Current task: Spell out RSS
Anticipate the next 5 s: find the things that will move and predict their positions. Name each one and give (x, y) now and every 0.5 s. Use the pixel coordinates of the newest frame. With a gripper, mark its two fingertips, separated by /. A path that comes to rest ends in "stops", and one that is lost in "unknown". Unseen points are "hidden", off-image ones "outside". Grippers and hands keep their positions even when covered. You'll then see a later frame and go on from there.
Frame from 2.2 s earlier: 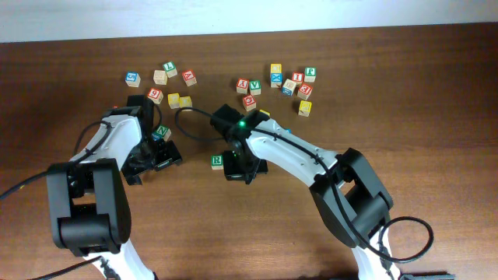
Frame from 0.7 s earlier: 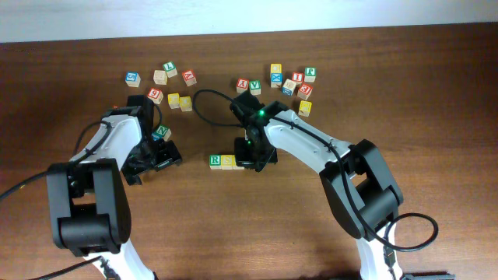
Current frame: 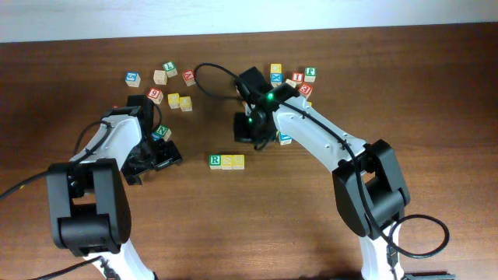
robot's right gripper: (242, 137)/(242, 137) (212, 131)/(212, 131) (211, 148)/(211, 148) (226, 138)/(227, 138) (295, 119)/(295, 119) (330, 161)/(380, 168) (356, 208)/(406, 216) (351, 206)/(401, 213) (345, 170)/(387, 173) (345, 172)/(384, 169) (347, 168)/(386, 164)

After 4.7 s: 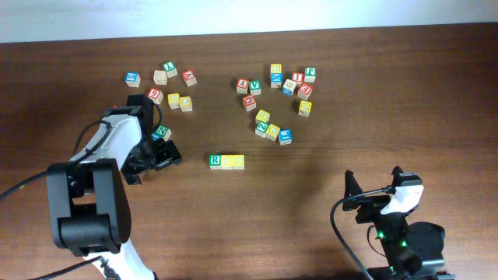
robot's left gripper: (141, 182)/(173, 166) (141, 182)/(173, 166) (141, 182)/(173, 166) (141, 182)/(173, 166) (141, 182)/(173, 166) (141, 182)/(173, 166) (141, 182)/(173, 166) (140, 179)/(172, 163) (115, 186)/(153, 165) (108, 213)/(147, 193) (127, 180)/(171, 182)
robot's right gripper: (348, 172)/(387, 169) (344, 168)/(382, 163) (350, 168)/(391, 165) (358, 166)/(398, 167) (353, 168)/(394, 166) stops

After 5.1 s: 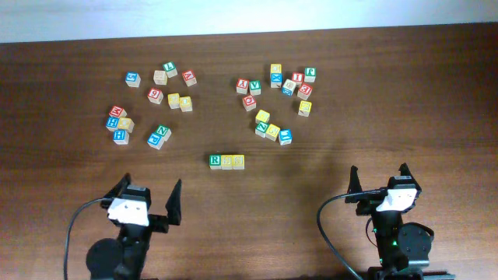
robot's left gripper: (130, 176)/(174, 181) (126, 167)/(171, 172) (132, 176)/(175, 180) (131, 177)/(174, 180) (118, 181)/(161, 177) (112, 183)/(155, 176) stops

